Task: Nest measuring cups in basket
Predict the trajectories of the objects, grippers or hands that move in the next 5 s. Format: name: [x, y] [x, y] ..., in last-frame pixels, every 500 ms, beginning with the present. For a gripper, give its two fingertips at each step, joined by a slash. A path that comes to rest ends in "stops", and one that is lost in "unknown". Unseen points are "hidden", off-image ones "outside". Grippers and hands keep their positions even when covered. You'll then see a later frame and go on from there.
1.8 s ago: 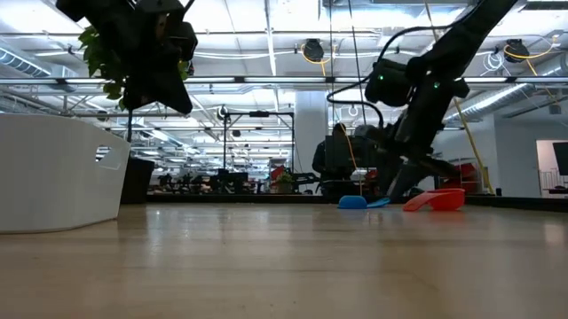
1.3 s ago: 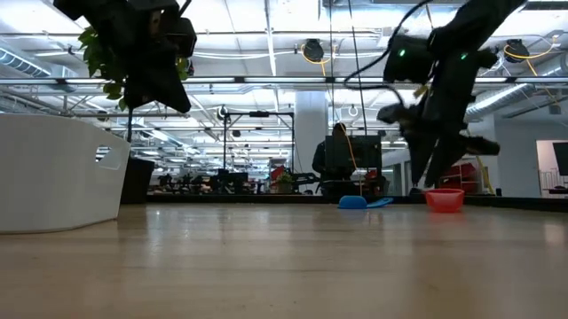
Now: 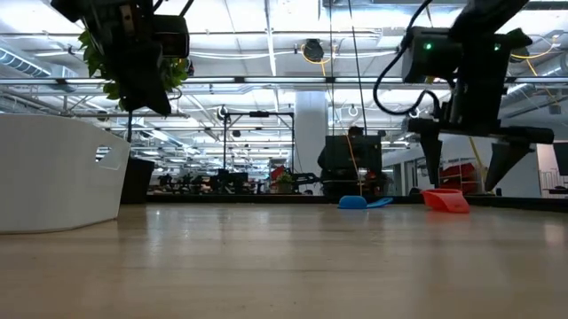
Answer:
red measuring cup: [445, 200] [440, 200] [435, 200] [409, 182] [372, 144] [349, 58] hidden hidden hidden hidden hidden
robot's left gripper: [167, 112]/[166, 110] [164, 110]/[164, 107] [171, 115]/[171, 112] [178, 119]/[179, 117] [180, 119]/[182, 118] [233, 54]/[234, 39] outside outside outside outside outside
robot's right gripper: [436, 184]/[488, 188] [436, 209]/[479, 208] [445, 216]/[467, 214] [439, 203]/[455, 203] [386, 151]/[395, 161] [374, 39]/[375, 65] outside outside outside outside outside

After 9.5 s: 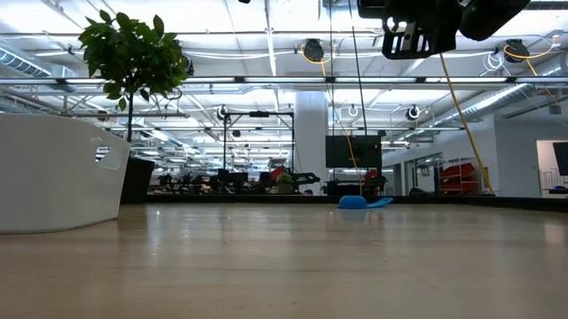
robot's right gripper: outside outside outside outside outside/[325, 7] outside outside outside outside stops

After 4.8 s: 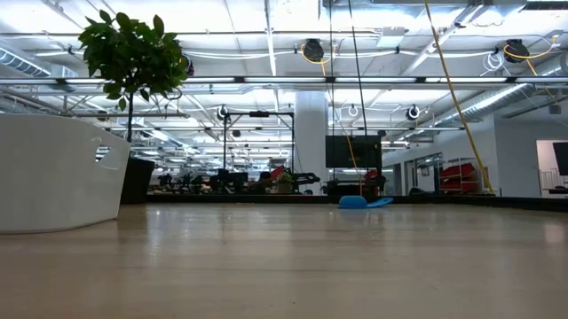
red measuring cup: hidden hidden hidden hidden hidden [260, 0] [272, 5] hidden [274, 0] hidden hidden

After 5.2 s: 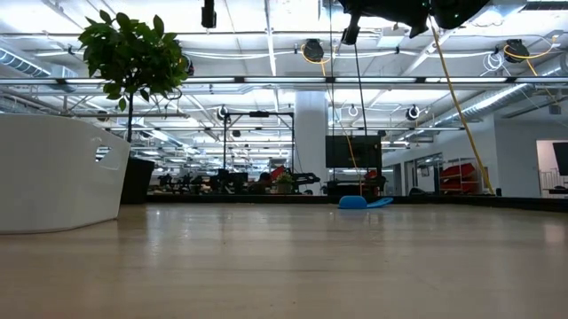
red measuring cup: hidden hidden [191, 8] [154, 40] [122, 52] [78, 71] [33, 90] [4, 105] [6, 105] [18, 101] [35, 53]
robot's left gripper: outside outside outside [135, 13]/[135, 13] [97, 21]/[97, 20] [9, 2]/[9, 2] outside outside outside outside outside

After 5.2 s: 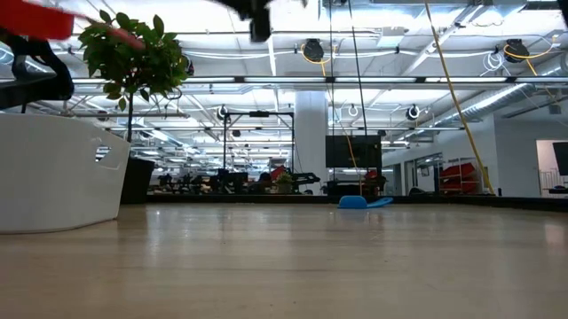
red measuring cup: [44, 21] [70, 1] [78, 0] hidden hidden [85, 2] [87, 3] [109, 13] [172, 25] [202, 43] [205, 65]
robot's left gripper: outside outside outside outside outside outside outside [48, 5]/outside outside outside outside
robot's right gripper: outside outside outside/[156, 5] outside outside/[155, 6] outside outside outside outside [259, 3]/[259, 3] [248, 23]/[248, 23]

